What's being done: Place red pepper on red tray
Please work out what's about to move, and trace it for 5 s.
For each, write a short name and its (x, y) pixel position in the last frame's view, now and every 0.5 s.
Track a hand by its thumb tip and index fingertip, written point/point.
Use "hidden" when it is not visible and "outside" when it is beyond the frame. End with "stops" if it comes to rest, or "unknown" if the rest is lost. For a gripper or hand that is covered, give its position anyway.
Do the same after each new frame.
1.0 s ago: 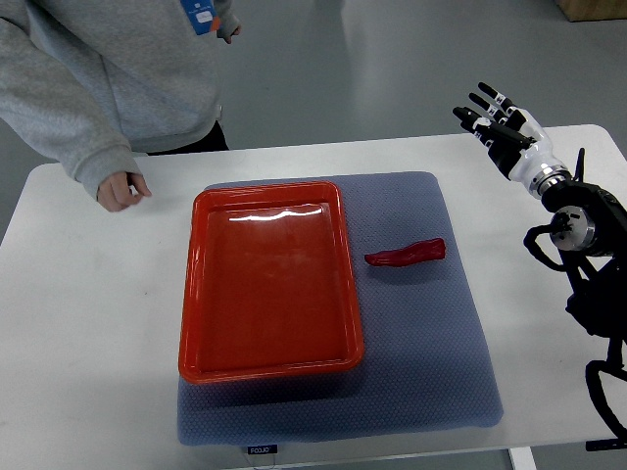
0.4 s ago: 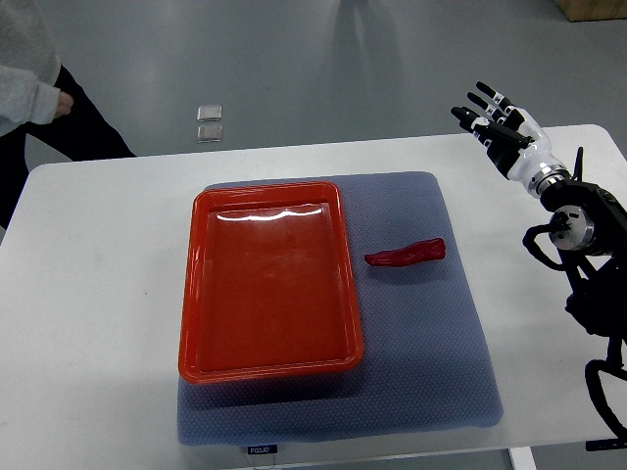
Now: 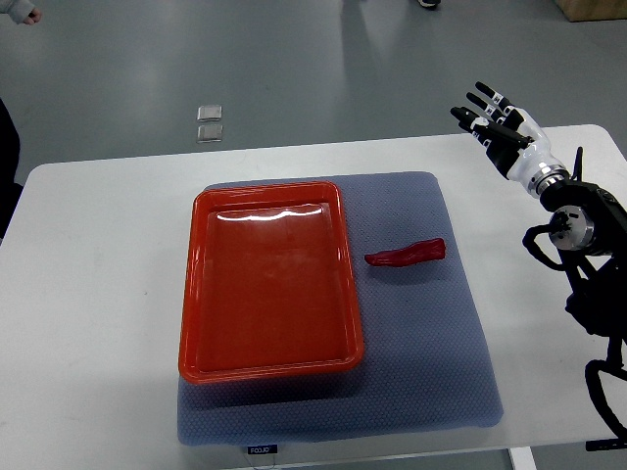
red pepper: (408, 254) (408, 254) (408, 254) (408, 254) (408, 254) (408, 254) (408, 254) (408, 254) (408, 254) (409, 252) (389, 212)
white and black robot hand: (461, 124)/(453, 111) (464, 120)/(457, 108) (473, 119)/(465, 108) (472, 116)/(463, 104) (440, 128)/(457, 115) (425, 199)/(399, 138) (440, 259)/(394, 205) (415, 265)/(377, 227) (420, 266)/(387, 237) (418, 264)/(394, 248) (398, 224)/(376, 206)

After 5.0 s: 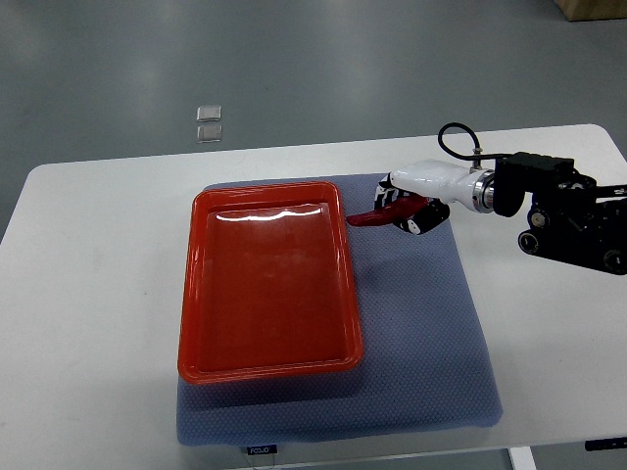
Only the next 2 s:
red pepper: (390, 211) (297, 223) (275, 236) (285, 247) (290, 245)
white and black robot hand: (399, 224)/(376, 206) (309, 234)/(286, 216) (288, 246)/(265, 230) (291, 253)/(256, 223) (318, 162)/(302, 117)

